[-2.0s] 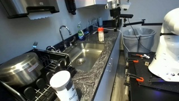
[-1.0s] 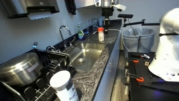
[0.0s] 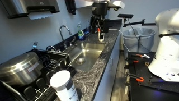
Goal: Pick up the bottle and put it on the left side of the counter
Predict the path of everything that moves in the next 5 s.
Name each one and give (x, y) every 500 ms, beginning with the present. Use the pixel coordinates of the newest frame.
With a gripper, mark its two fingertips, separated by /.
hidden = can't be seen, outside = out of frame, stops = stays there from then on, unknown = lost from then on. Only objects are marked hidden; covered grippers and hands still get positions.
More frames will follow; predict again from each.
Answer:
gripper: (93, 34)/(101, 39) (88, 38)/(99, 42) (88, 38)/(99, 43) (84, 41)/(96, 47) (80, 51)/(94, 60) (74, 59)/(90, 69) (65, 65)/(81, 76) (57, 67)/(71, 78) (52, 73)/(65, 84) (55, 77)/(69, 87) (57, 78)/(71, 87)

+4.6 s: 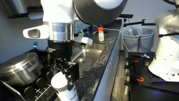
white sugar canister: (66, 89) (64, 86) (63, 83) (61, 78) (58, 57) (55, 43) (52, 38) (51, 39) (52, 41) (51, 46) (51, 53)
gripper: (56, 77)/(70, 88) (58, 77)/(71, 87) (58, 76)/(69, 84) (55, 65)/(65, 72) (52, 41)/(60, 45) (52, 29)/(57, 32) (50, 24)/(54, 27) (49, 27)/(52, 31) (50, 29)/(53, 33) (49, 35)/(52, 40) (49, 41)/(52, 46)

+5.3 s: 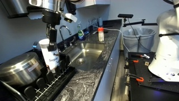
white sugar canister: (50, 56) (49, 61) (48, 62) (48, 64) stops
gripper: (49, 44)/(51, 49) (48, 49)/(50, 54) (47, 50)/(50, 56) (47, 49)/(50, 56) (47, 44)/(51, 51) (56, 31)/(57, 37) (69, 27)/(68, 33) (80, 29)/(77, 34) (85, 29)/(82, 34) (85, 29)/(82, 35) (89, 30)/(85, 35)

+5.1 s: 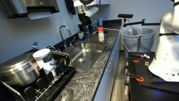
gripper: (90, 30)/(85, 35) (95, 30)/(89, 34) (101, 30)/(95, 33) (104, 30)/(97, 32) (104, 30)/(97, 32) (107, 27)/(100, 30) (112, 26)/(105, 28) (111, 28)/(104, 30) (108, 28)/(101, 30) (106, 29)/(99, 30) (105, 29)/(98, 30)

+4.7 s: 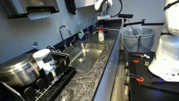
white bottle with red lid: (101, 35) (101, 35) (101, 35) (101, 35) (101, 35) (100, 33) (98, 31) (96, 28) stops
gripper: (105, 29)/(99, 30) (105, 29)/(98, 30) (104, 29)/(98, 30) (104, 30)/(98, 31) (104, 30)/(98, 31) (103, 28)/(98, 29) (101, 24)/(96, 25) (99, 23)/(94, 23) stops

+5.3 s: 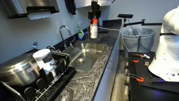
white bottle with red lid: (94, 29) (91, 31) (90, 32) (89, 34) (88, 36) (87, 43) (87, 50) (86, 57) (83, 63) (80, 69) (81, 71)
gripper: (96, 22)/(92, 24) (94, 24)/(89, 25) (91, 27)/(87, 28) (90, 28)/(86, 29) (90, 28)/(86, 29) (87, 31)/(84, 33) (85, 38)/(84, 41) (86, 46)/(87, 52) (81, 52)/(83, 59) (79, 57)/(80, 64) (79, 60)/(80, 67)

